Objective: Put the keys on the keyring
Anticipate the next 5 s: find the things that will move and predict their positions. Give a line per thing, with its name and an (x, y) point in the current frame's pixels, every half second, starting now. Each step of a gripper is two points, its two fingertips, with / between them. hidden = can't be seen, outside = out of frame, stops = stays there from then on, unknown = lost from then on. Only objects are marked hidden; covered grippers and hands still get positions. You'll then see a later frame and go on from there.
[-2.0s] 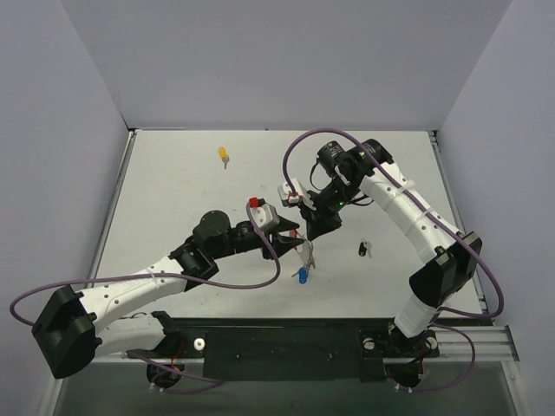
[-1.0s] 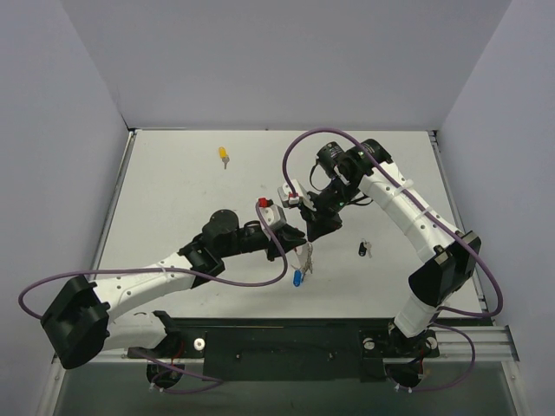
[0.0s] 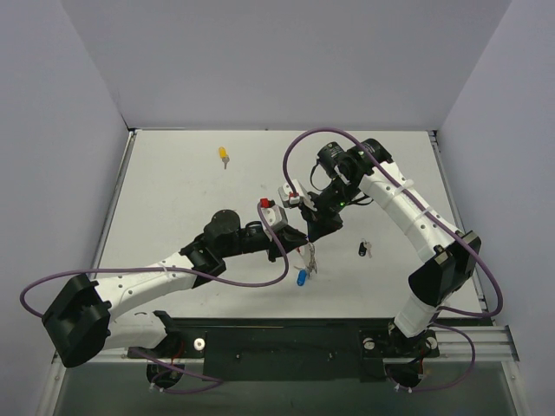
metal keyring holder with red grip and blue-tagged key: (307, 260) (306, 260) (305, 260) (304, 256) (297, 261) (292, 270) (294, 267) (295, 260) (294, 252) (287, 239) (278, 256)
robot's left gripper: (306, 237)/(307, 241) (307, 239)/(307, 239) (306, 237)/(307, 239) (306, 237)/(306, 237) (298, 247)/(298, 247) (293, 255)/(293, 255) (296, 250)/(296, 250) (296, 252)/(296, 252) (297, 250)/(297, 250) (283, 221)/(283, 221) (275, 232)/(275, 232)
robot's right gripper: (310, 242)/(309, 240) (310, 242)/(309, 240) (309, 241)/(308, 239) (309, 241)/(308, 239) (314, 235)/(307, 220) (323, 238)/(315, 220) (322, 239)/(313, 220) (314, 246)/(305, 229) (312, 241)/(307, 231) (358, 237)/(359, 222) (376, 238)/(385, 233)

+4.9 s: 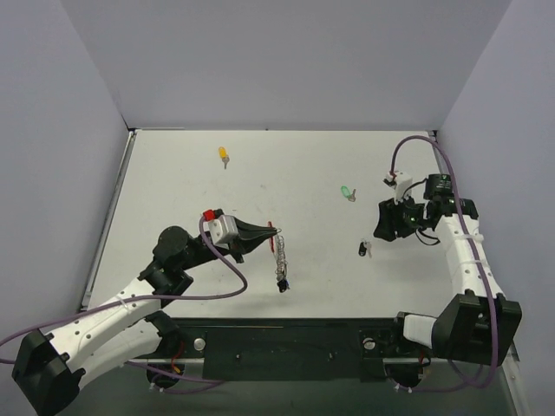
robot's left gripper: (276, 230)/(276, 230) (274, 237)/(274, 237) (274, 238)/(274, 238) stops
robot's right gripper: (375, 235)/(386, 229) (371, 239)/(377, 236) (362, 238)/(369, 234) (365, 240)/(370, 237) (363, 242)/(368, 239) (362, 241)/(366, 239) (362, 242)/(365, 241) (363, 242)/(366, 241) (363, 243)/(365, 242) (364, 234)/(365, 233) (361, 242)/(362, 240)

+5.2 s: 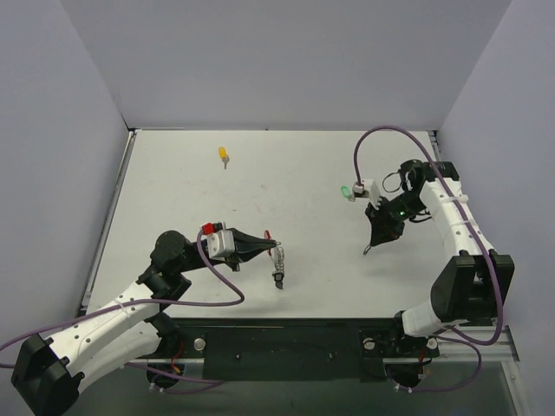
key with black tag: (368, 248) (381, 255) (371, 249) stops
robot's right gripper: (372, 245)/(372, 243) (382, 254)/(383, 253) (365, 243)/(367, 242) stops

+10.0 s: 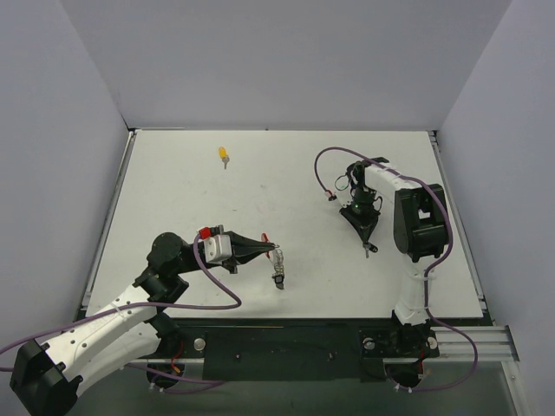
metal keyring holder with red grip and blue-tagged key: (276, 261) (276, 261) (277, 259) (283, 252) (288, 249) (296, 255) (293, 261) (294, 258) (293, 255) stops
key with black tag: (370, 248) (370, 248) (358, 227) (354, 218) (343, 233) (332, 247) (312, 241) (308, 241) (305, 242) stops
robot's left gripper: (274, 245)/(274, 245) (274, 245)/(274, 245) (275, 244)/(275, 244) (286, 229)/(286, 229) (293, 221)/(293, 221) (297, 244)/(297, 244) (297, 248)/(297, 248) (293, 243)/(293, 243) stops
robot's right gripper: (365, 242)/(366, 240) (364, 243)/(366, 241) (365, 225)/(366, 224) (354, 210)/(354, 207) (345, 217)/(344, 214) (336, 245)/(335, 242) (317, 237)/(317, 234) (312, 239)/(311, 236) (306, 240)/(306, 237) stops

